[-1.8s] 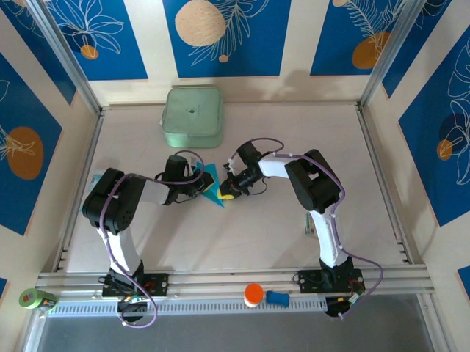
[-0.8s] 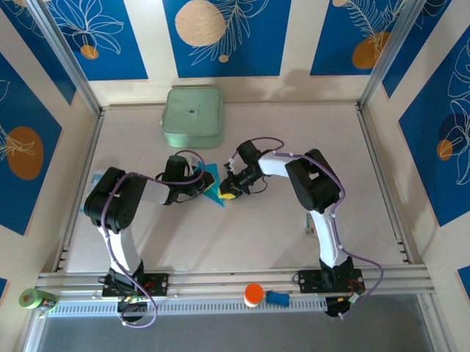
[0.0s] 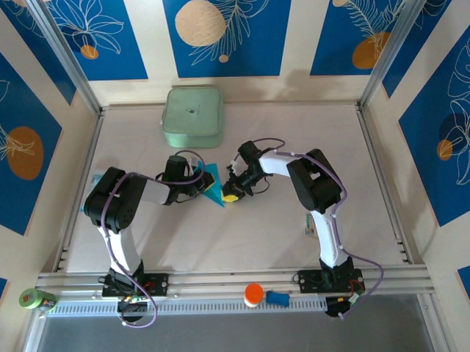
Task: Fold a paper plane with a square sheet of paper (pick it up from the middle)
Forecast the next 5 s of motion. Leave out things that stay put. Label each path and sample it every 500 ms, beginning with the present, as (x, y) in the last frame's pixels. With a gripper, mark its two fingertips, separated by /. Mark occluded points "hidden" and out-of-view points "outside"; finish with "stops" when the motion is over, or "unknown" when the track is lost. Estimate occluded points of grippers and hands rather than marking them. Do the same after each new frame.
robot's right gripper: (223, 200)/(224, 200) (222, 190)/(224, 190) (219, 200)/(220, 200) (220, 202)/(221, 202) (220, 203)/(221, 203) (221, 204)/(221, 204) (223, 207)/(223, 207) (219, 194)/(220, 194) (222, 201)/(222, 201) (225, 206)/(225, 206) (225, 206)/(226, 207)

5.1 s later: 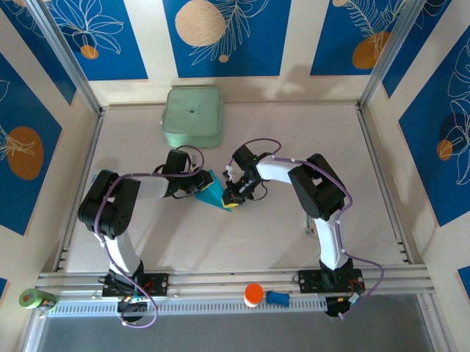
robot's left gripper: (210, 183)/(213, 181) (208, 185)/(210, 183) (208, 185)/(210, 183) (208, 185)/(210, 183) (209, 185)/(211, 183) (216, 188)/(218, 187) (214, 192)/(216, 191) (204, 186)/(206, 185) (188, 174)/(189, 172) (200, 176)/(202, 175) (210, 187)/(211, 186)
robot's right gripper: (225, 206)/(226, 206) (225, 206)/(226, 206) (223, 200)/(224, 200) (220, 197)/(221, 197) (222, 199)/(222, 199) stops

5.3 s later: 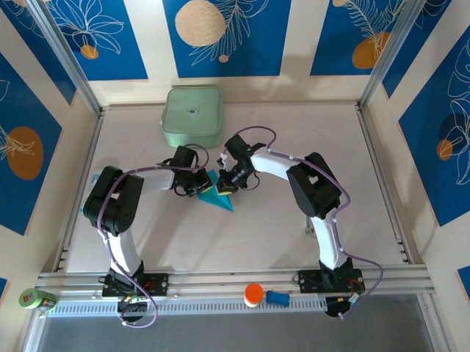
blue folded paper: (211, 190) (211, 190) (211, 190) (211, 190) (211, 190) (210, 190) (208, 190) (208, 185) (210, 172) (211, 168) (213, 168)
robot's left gripper: (210, 187)/(211, 186) (209, 187)/(210, 187) (209, 188)/(210, 188) (209, 188)/(210, 187) (198, 177)/(208, 169) (191, 191)/(201, 180) (189, 190)/(200, 179) (189, 187)/(200, 175) (203, 177)/(211, 166) (210, 166)/(214, 160) (212, 161)/(213, 157)
robot's right gripper: (220, 194)/(220, 194) (223, 201)/(223, 201) (231, 211)/(231, 211) (239, 214)/(239, 214) (223, 187)/(229, 188) (220, 189)/(225, 190) (217, 191)/(220, 191) (216, 188)/(216, 188) (218, 167)/(218, 167) stops

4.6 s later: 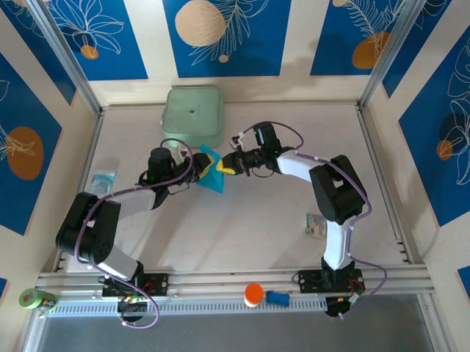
blue folded paper: (211, 169) (213, 168) (208, 165) (181, 165) (185, 176) (192, 185) (196, 187) (199, 188) stops
robot's left gripper: (211, 166)/(214, 160) (212, 160)/(213, 157) (209, 157)/(210, 157) (185, 158)/(186, 157) (193, 171)/(194, 171) (197, 178)/(199, 179) (199, 182)/(206, 185) (224, 185)/(235, 186) (202, 193)/(213, 191) (193, 188)/(203, 186) (195, 191)/(204, 190)
robot's right gripper: (218, 168)/(218, 168) (219, 168)/(219, 169) (234, 154)/(239, 159) (255, 159)/(266, 163) (268, 162)/(281, 166) (269, 164)/(281, 169) (268, 166)/(280, 172) (269, 164)/(281, 170) (269, 165)/(280, 170) (266, 167)/(277, 173) (266, 168)/(277, 174)

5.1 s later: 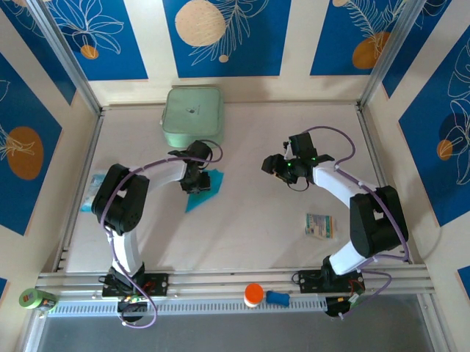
blue folded paper: (203, 187) (222, 185) (227, 185) (227, 185) (228, 185) (238, 178) (241, 178) (242, 180) stops
robot's left gripper: (198, 191)/(206, 190) (220, 189)/(224, 188) (221, 189)/(224, 188) (221, 189)/(224, 188) (221, 189)/(225, 188) (217, 178)/(231, 178) (231, 185)/(243, 195) (238, 187)/(245, 196) (237, 188)/(240, 193) (237, 188)/(240, 194) (238, 192)/(239, 193)
robot's right gripper: (265, 169)/(276, 174) (253, 182)/(260, 187) (240, 194)/(246, 199) (237, 192)/(241, 195) (237, 189)/(238, 190) (247, 182)/(247, 182) (252, 183)/(252, 183) stops

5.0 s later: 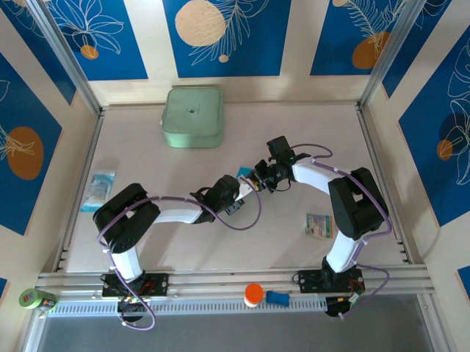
blue folded paper: (242, 183) (244, 185) (245, 186) (240, 185) (236, 185) (234, 184) (233, 184) (231, 184) (230, 184) (233, 185) (237, 186)
robot's left gripper: (238, 192)/(239, 193) (239, 196)/(239, 196) (237, 200)/(238, 200) (235, 197)/(235, 197) (233, 194)/(233, 194) (232, 192)/(233, 192) (231, 193)/(232, 193) (230, 194)/(232, 194) (229, 194)/(229, 194) (230, 195)/(230, 195) (235, 193)/(235, 193)
robot's right gripper: (249, 182)/(251, 185) (252, 169)/(260, 180) (259, 174)/(268, 183) (256, 175)/(266, 184) (250, 178)/(260, 185) (241, 179)/(250, 185) (237, 183)/(246, 188) (235, 184)/(246, 189) (236, 183)/(247, 188) (236, 178)/(246, 182) (239, 177)/(250, 181)

